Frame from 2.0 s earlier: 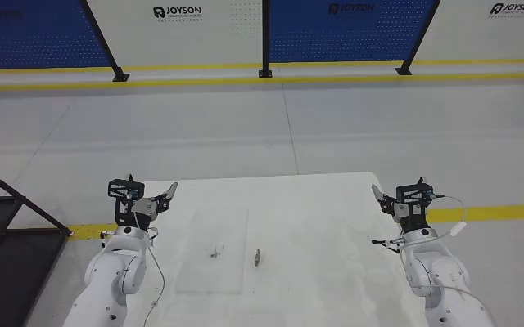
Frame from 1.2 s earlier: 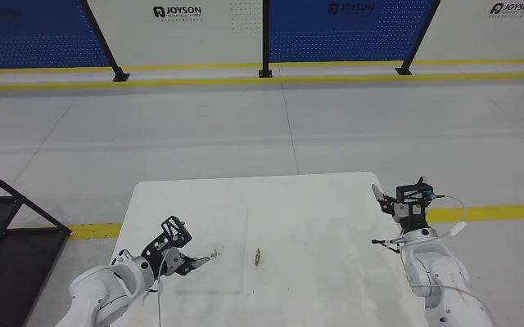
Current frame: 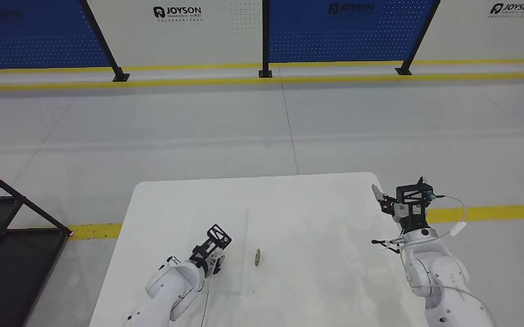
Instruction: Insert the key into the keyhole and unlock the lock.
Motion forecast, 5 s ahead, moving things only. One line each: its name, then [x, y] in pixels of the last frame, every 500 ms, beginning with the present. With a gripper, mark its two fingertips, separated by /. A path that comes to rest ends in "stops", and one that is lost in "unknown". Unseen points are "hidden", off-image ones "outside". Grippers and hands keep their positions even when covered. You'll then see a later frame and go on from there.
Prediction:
robot's left gripper: [203, 241]/[223, 260] [205, 242]/[220, 256] [207, 244]/[217, 255] [207, 247]/[213, 253] [209, 249]/[210, 250] [210, 247]/[210, 248] [207, 247]/[208, 248] [206, 245]/[207, 245] [205, 217]/[206, 218] [197, 210]/[197, 211] [197, 210]/[197, 211]
robot's right gripper: [366, 181]/[418, 174] [366, 181]/[418, 174] [366, 181]/[418, 174] [366, 181]/[418, 174] [366, 181]/[418, 174] [366, 181]/[417, 174] [366, 181]/[418, 174] [366, 181]/[418, 174] [366, 181]/[418, 174] [300, 240]/[339, 210] [241, 283]/[271, 246]

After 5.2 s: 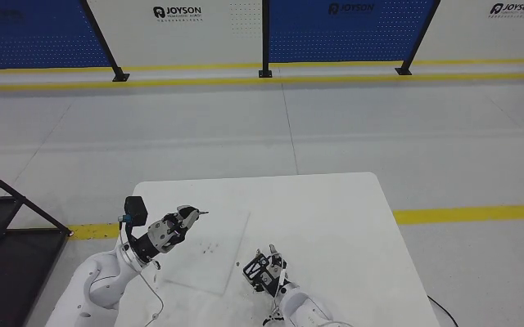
small metal key: [201, 213] [201, 213] [201, 213] [201, 213] [204, 213] [219, 213] [235, 220] [242, 224] [250, 224] [260, 225] [265, 225]
brass padlock: [258, 258] [258, 258] [258, 258] [258, 253] [262, 240] [281, 225] [287, 226] [285, 226] [287, 224] stops
robot's left gripper: [197, 210]/[197, 211] [197, 210]/[197, 211] [197, 210]/[197, 211] [197, 210]/[197, 211] [197, 210]/[198, 211] [213, 211]/[213, 211] [231, 218]/[231, 218] [236, 220]/[236, 220] [239, 217]/[239, 218] [254, 220]/[254, 220] [259, 220]/[259, 221]
robot's right gripper: [239, 274]/[272, 243] [246, 258]/[261, 246] [251, 254]/[261, 246] [253, 251]/[255, 249] [254, 229]/[255, 228] [275, 218]/[276, 217] [282, 219]/[282, 218] [280, 220]/[281, 219] [291, 211]/[291, 210] [285, 214]/[285, 213] [285, 214]/[285, 213]

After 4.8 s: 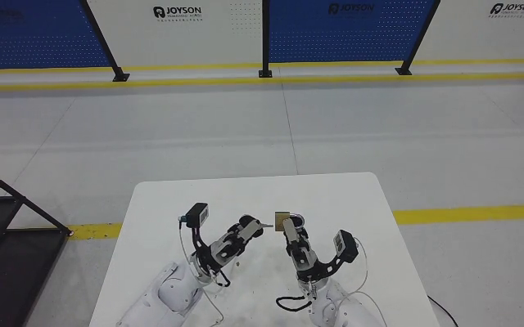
robot's left gripper: [258, 221]/[258, 222] [259, 219]/[259, 219] [261, 219]/[261, 219] [263, 218]/[263, 218] [264, 217]/[264, 218] [258, 207]/[255, 231] [262, 217]/[262, 220] [262, 219]/[262, 219] [263, 220]/[263, 221] stops
robot's right gripper: [285, 214]/[285, 213] [285, 214]/[285, 213] [285, 214]/[285, 213] [282, 212]/[282, 212] [277, 214]/[277, 213] [281, 212]/[281, 211] [280, 211]/[280, 211] [277, 212]/[277, 211] [273, 213]/[274, 212] stops

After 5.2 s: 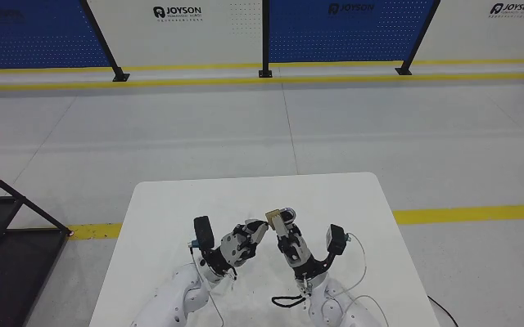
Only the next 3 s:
small metal key: [269, 222] [268, 223] [267, 224] [267, 223] [255, 231] [224, 254] [218, 262]
brass padlock: [278, 218] [277, 218] [277, 218] [278, 217] [264, 224] [227, 244] [217, 253]
robot's left gripper: [265, 223]/[265, 223] [264, 225]/[264, 225] [264, 226]/[264, 226] [264, 226]/[264, 226] [234, 208]/[259, 248] [160, 205]/[179, 234] [150, 207]/[168, 233]
robot's right gripper: [272, 211]/[273, 211] [272, 211]/[272, 211] [271, 211]/[271, 211] [270, 211]/[270, 211] [275, 206]/[275, 206] [218, 242]/[219, 241] [205, 255]/[215, 249]

